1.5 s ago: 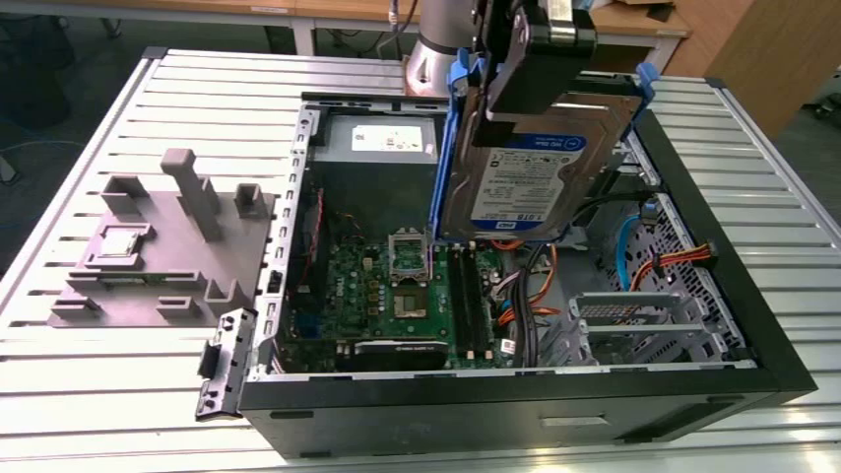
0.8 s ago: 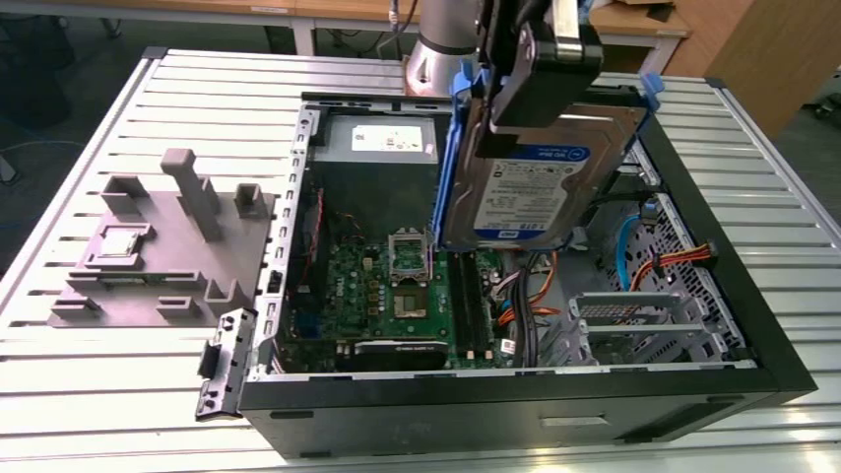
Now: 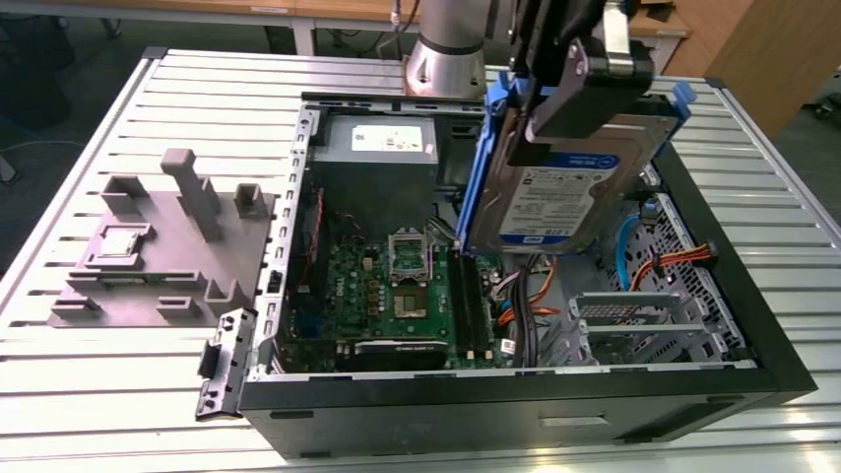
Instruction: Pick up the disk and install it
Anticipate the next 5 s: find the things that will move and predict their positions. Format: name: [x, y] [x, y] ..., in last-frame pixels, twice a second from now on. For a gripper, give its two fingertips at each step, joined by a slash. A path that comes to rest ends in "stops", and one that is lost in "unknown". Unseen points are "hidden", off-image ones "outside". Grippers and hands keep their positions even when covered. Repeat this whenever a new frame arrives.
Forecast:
hard disk in blue caddy: [562, 177] [572, 183] [581, 188] [591, 193] [601, 198] [618, 201] [628, 203] [632, 204] stops
gripper: [517, 128]/[524, 158] [528, 134]/[535, 163] [532, 142]/[540, 173] [538, 150]/[546, 181] [557, 154]/[566, 185] [576, 157]/[587, 188] [588, 159]/[599, 190] [587, 163]/[598, 193] [587, 163]/[598, 194] [587, 163]/[598, 194] [596, 164]/[607, 194]

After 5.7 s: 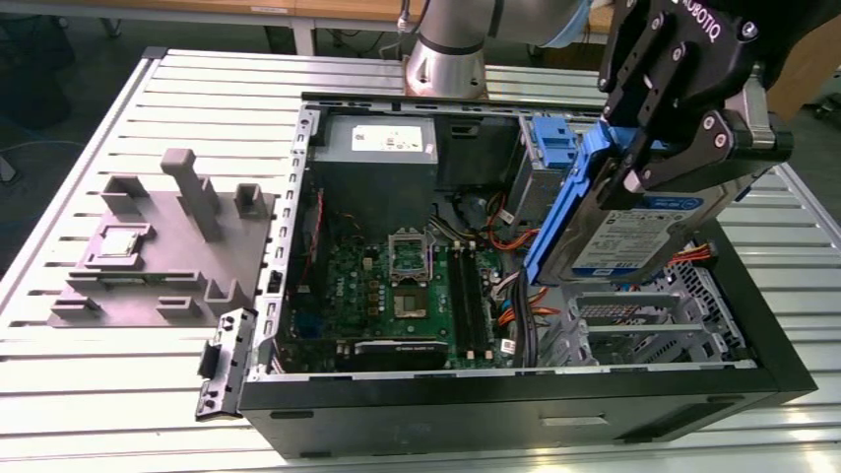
hard disk in blue caddy: [644, 213] [652, 213] [660, 214] [673, 219] [682, 229] [693, 236] [700, 243] [703, 248] [707, 253] [710, 259] [705, 262]
gripper: [600, 169]/[611, 200] [604, 170]/[615, 200] [616, 171]/[629, 202] [630, 174]/[643, 205] [638, 185]/[651, 216] [649, 192]/[663, 223] [659, 197]/[673, 229] [665, 204]/[679, 236] [667, 209]/[682, 241] [667, 215]/[681, 247] [661, 220]/[676, 252]

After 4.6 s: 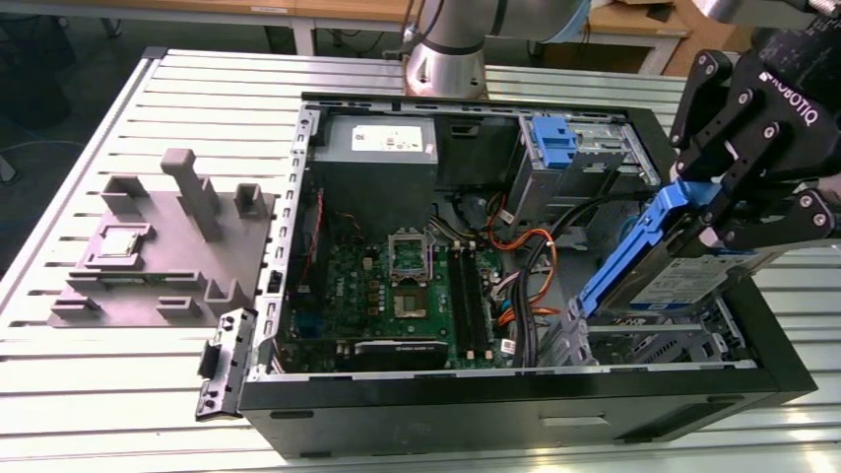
hard disk in blue caddy: [710, 259] [704, 263] [702, 265] [702, 267] [693, 273] [678, 284] [660, 299] [641, 313] [623, 328] stops
gripper: [666, 216]/[681, 248] [660, 221]/[674, 253] [658, 224]/[672, 255] [658, 224]/[672, 256] [658, 224]/[672, 256] [656, 225]/[670, 258] [650, 230]/[667, 271] [646, 244]/[659, 275] [645, 263]/[648, 273] [641, 275]/[641, 275] [636, 281]/[636, 282]

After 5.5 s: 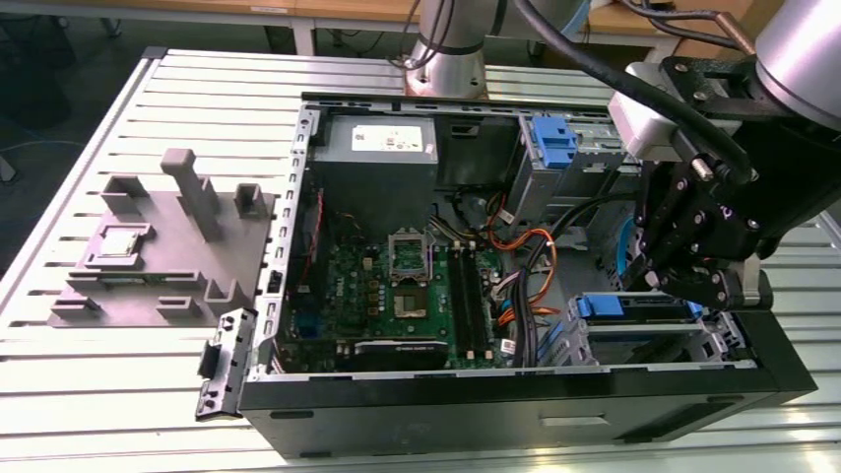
gripper: [635, 283]/[635, 283] [635, 283]/[635, 283] [635, 283]/[635, 283] [643, 283]/[643, 283] [649, 283]/[649, 283] [649, 282]/[649, 283] [649, 283]/[649, 283] [662, 281]/[662, 281] [670, 273]/[670, 274] [672, 264]/[673, 265] [675, 257]/[675, 257]

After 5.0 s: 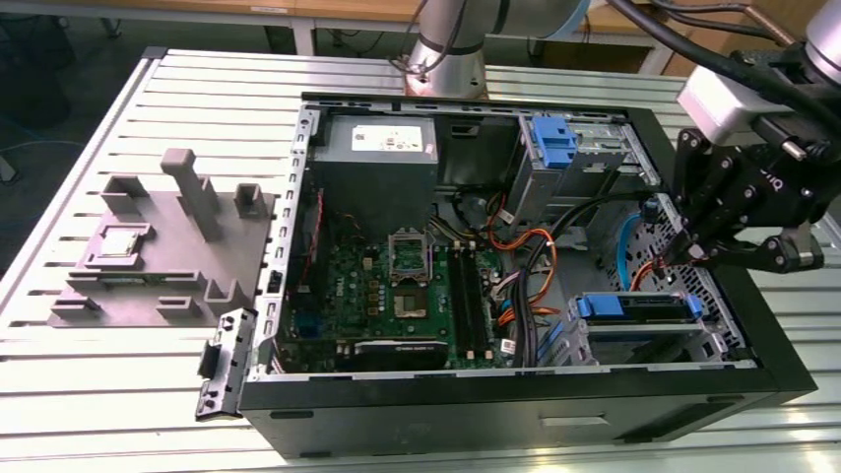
gripper: [675, 257]/[675, 257] [677, 250]/[678, 250] [681, 245]/[681, 246] [681, 245]/[681, 246] [681, 246]/[681, 246] [683, 247]/[684, 247] [691, 246]/[691, 247] [696, 245]/[696, 246] stops

